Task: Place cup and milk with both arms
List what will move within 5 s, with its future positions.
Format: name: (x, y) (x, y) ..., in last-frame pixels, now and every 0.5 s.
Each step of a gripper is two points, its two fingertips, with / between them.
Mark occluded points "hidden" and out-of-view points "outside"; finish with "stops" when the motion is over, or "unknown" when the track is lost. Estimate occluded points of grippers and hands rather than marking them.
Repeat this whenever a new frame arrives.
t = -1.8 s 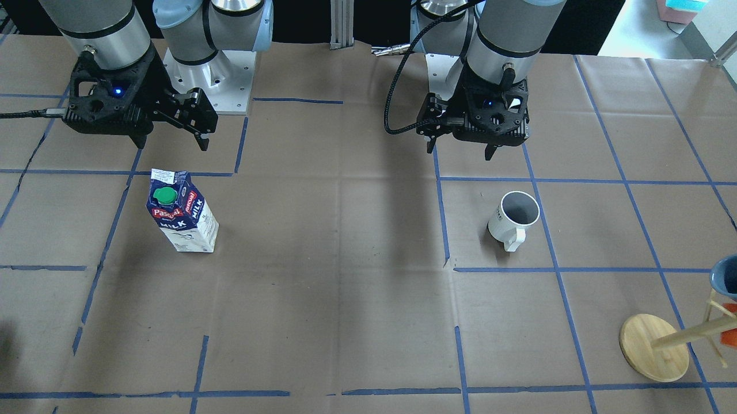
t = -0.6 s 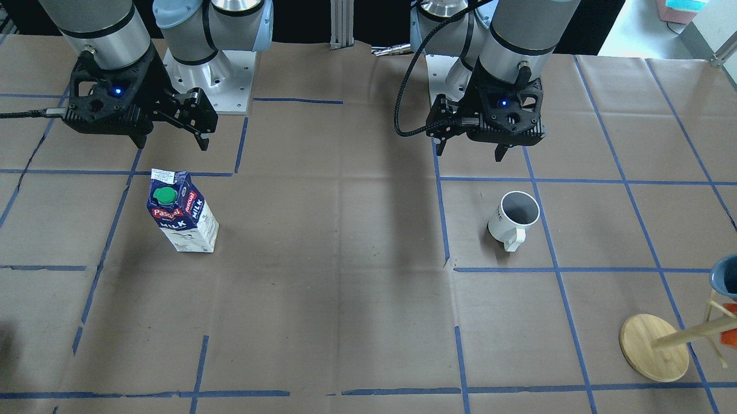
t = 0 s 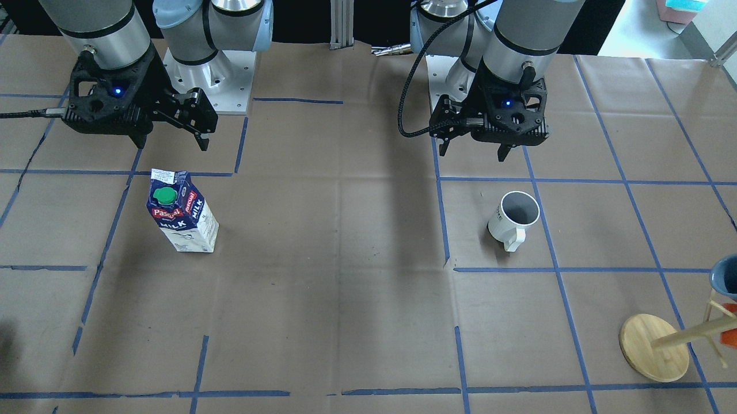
white mug: (515, 220) (515, 220) (515, 220) (515, 220) (515, 220) (515, 220) (515, 220) (515, 220) (513, 224) (509, 231) (505, 239)
robot's left gripper: (497, 158)/(444, 153) (503, 151)/(449, 147) (535, 160)/(485, 157) (557, 184)/(513, 181) (561, 187)/(520, 186) (559, 199)/(520, 198) (560, 206)/(522, 205) (549, 210)/(523, 210) (540, 212)/(526, 212) (535, 213)/(533, 213) (532, 231)/(530, 231)

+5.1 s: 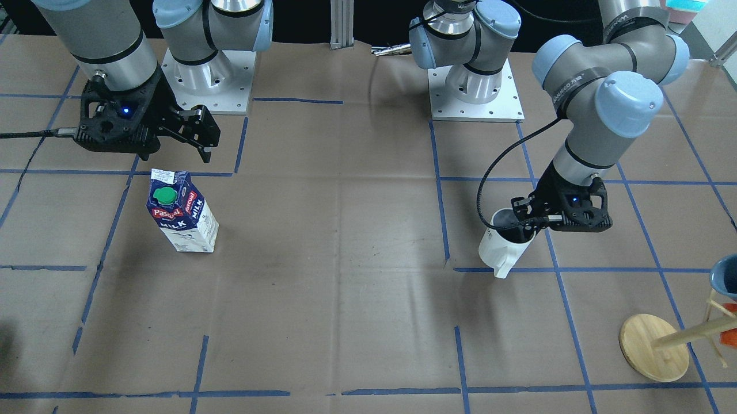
white mug: (504, 241) (454, 276) (404, 311) (365, 338) stops
robot's left gripper: (520, 239)/(518, 239) (459, 278)/(457, 278) (413, 316)/(411, 316) (389, 332)/(388, 332) (387, 332)/(386, 332) (398, 331)/(374, 330) (418, 324)/(369, 322) (443, 282)/(390, 280) (478, 210)/(423, 206) (500, 163)/(446, 156) (506, 162)/(453, 155)
robot's right gripper: (206, 158)/(149, 156) (206, 158)/(149, 155) (206, 158)/(150, 155) (206, 158)/(150, 155) (206, 158)/(150, 155) (205, 158)/(149, 156) (182, 156)/(124, 154) (172, 152)/(117, 150) (178, 167)/(125, 165) (189, 182)/(140, 180) (197, 187)/(150, 185)

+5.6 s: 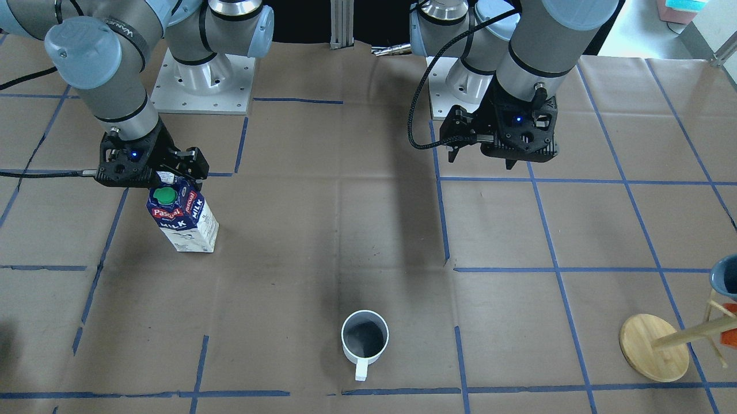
blue and white milk carton: (183, 213) (178, 216) (174, 219) (176, 235) (185, 263) (228, 295) (290, 324) (301, 321) (313, 317) stops
robot's left gripper: (505, 165)/(453, 159) (508, 161)/(456, 155) (524, 160)/(473, 156) (536, 159)/(484, 157) stops
robot's right gripper: (198, 187)/(153, 186) (189, 190)/(164, 189) (184, 193)/(163, 192) (165, 191)/(142, 190) (161, 208)/(134, 208) (244, 278)/(216, 281) (298, 299)/(271, 301) (323, 298)/(298, 299) (331, 305)/(302, 306) (331, 315)/(275, 315) (315, 298)/(256, 296)

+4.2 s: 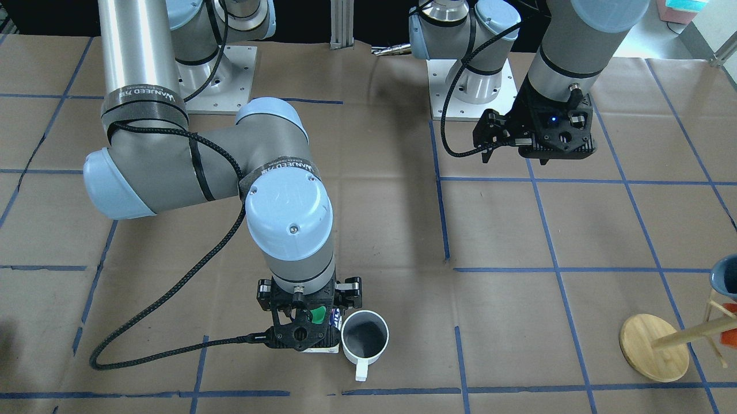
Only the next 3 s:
robot's right gripper: (336, 309)/(293, 310) (324, 315)/(268, 314) (310, 284)/(251, 282) (266, 227)/(204, 228) (218, 160)/(161, 158) (215, 143)/(159, 139) (207, 143)/(151, 138)

